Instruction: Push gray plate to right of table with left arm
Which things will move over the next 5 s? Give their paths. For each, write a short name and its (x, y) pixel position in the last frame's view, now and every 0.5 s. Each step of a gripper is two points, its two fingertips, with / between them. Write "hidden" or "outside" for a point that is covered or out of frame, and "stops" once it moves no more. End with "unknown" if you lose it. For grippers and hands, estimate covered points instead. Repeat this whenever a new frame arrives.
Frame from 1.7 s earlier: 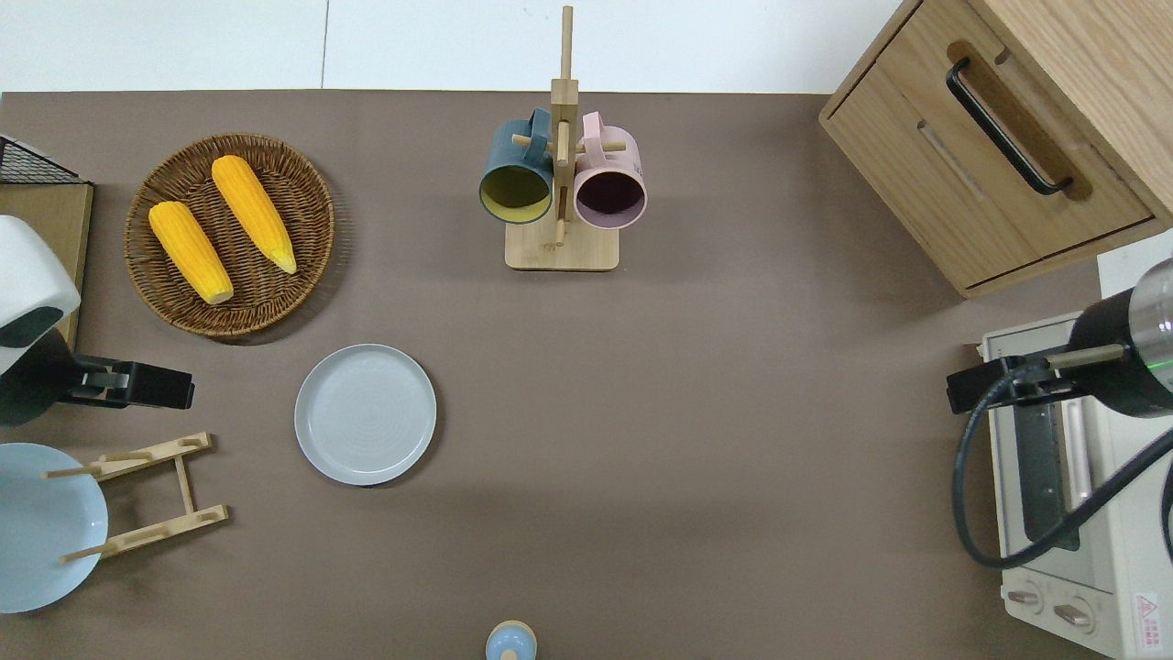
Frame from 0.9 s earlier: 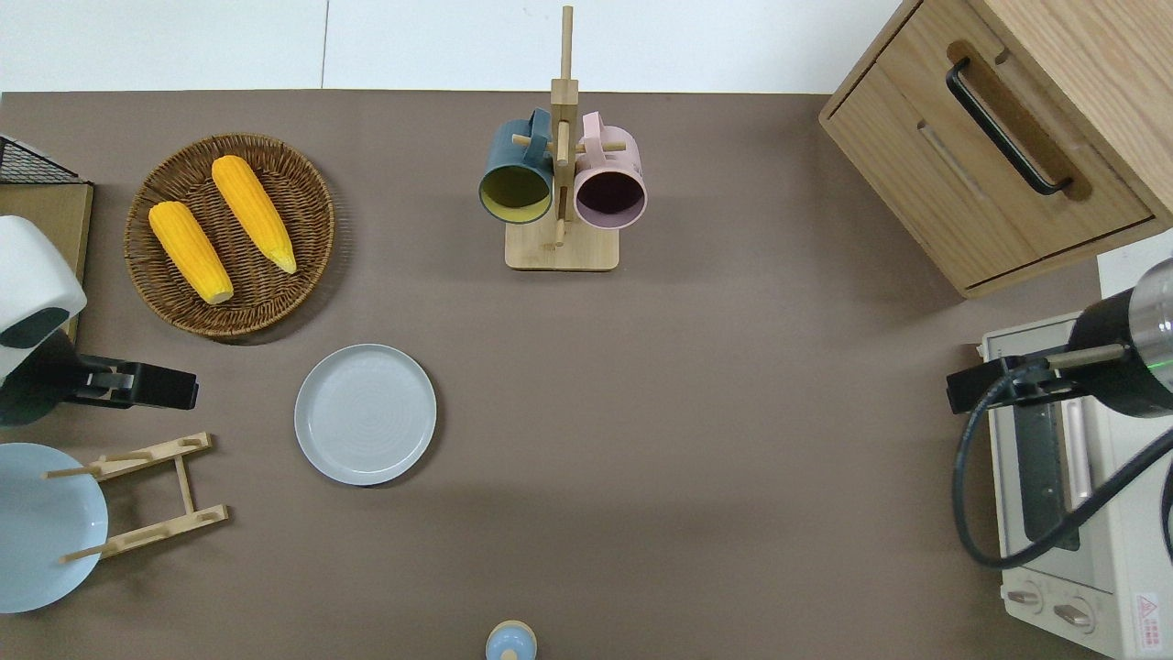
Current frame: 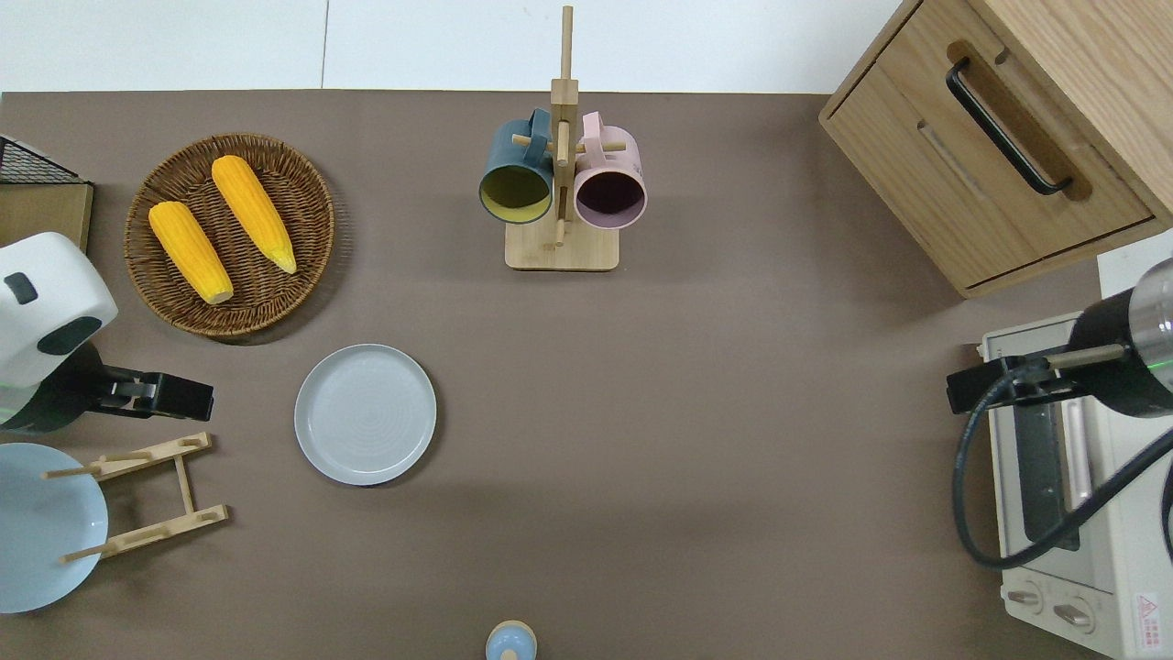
robot's left gripper: (203, 410)/(106, 403) (225, 412)/(133, 406) (244, 421)/(157, 415) (266, 420)/(186, 416) (281, 417)/(204, 419) (297, 427)/(224, 429) (315, 431)/(247, 432) (329, 427)/(264, 428) (333, 425)/(268, 426) (335, 424)/(272, 424) (322, 421)/(288, 421)

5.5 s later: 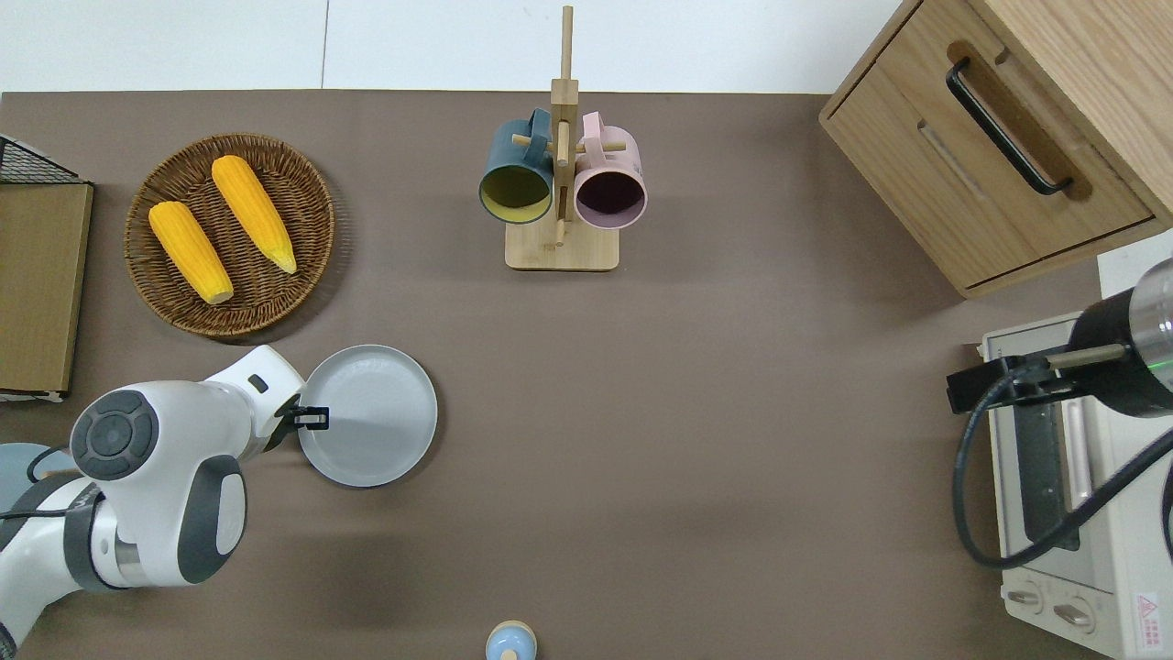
gray plate: (367, 416) (370, 415) (387, 414) (413, 414) (444, 416) (480, 420) (525, 425) (569, 430) (612, 435) (653, 439) (695, 443)
robot's left gripper: (307, 418)/(302, 418) (306, 418)/(303, 418) (327, 417)/(327, 417) (352, 419)/(352, 419) (379, 421)/(379, 421) (416, 426)/(415, 426) (464, 434)/(464, 434) (502, 442)/(502, 442) (543, 448)/(543, 449) (585, 458)/(584, 458) (628, 460)/(628, 460)

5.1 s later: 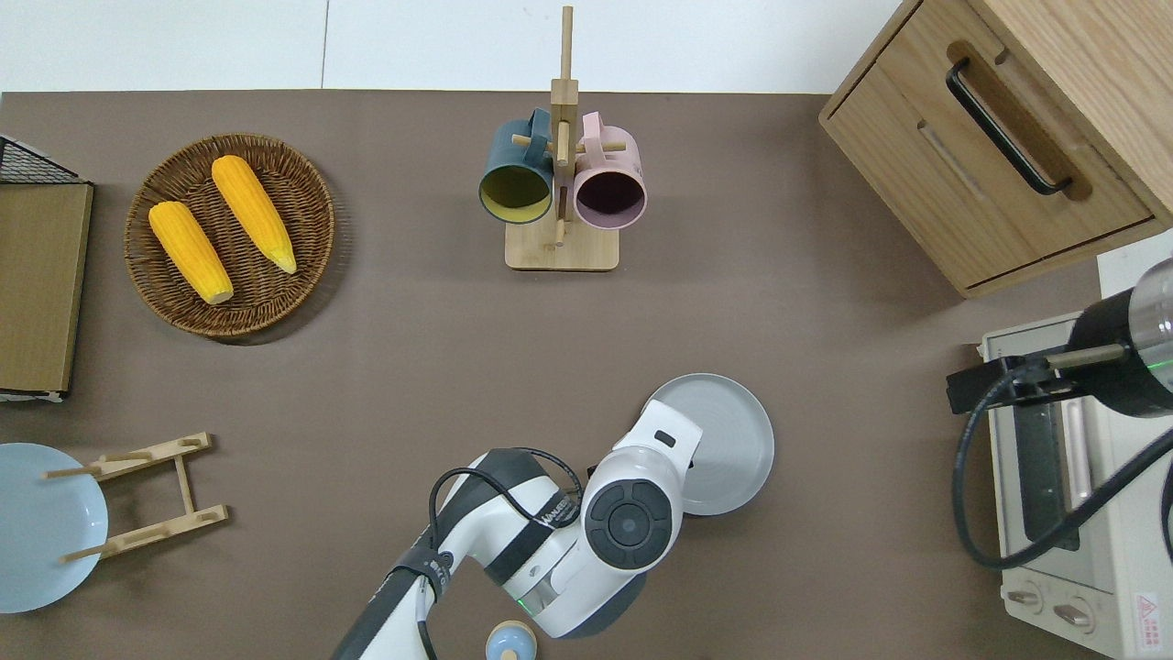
robot's left gripper: (638, 459)/(638, 459) (652, 455)/(652, 455) (662, 452)/(643, 457) (685, 447)/(623, 461) (668, 442)/(606, 455) (620, 431)/(553, 440) (549, 419)/(477, 424) (471, 418)/(394, 421) (371, 416)/(291, 416) (249, 425)/(162, 419) (160, 427)/(63, 419)

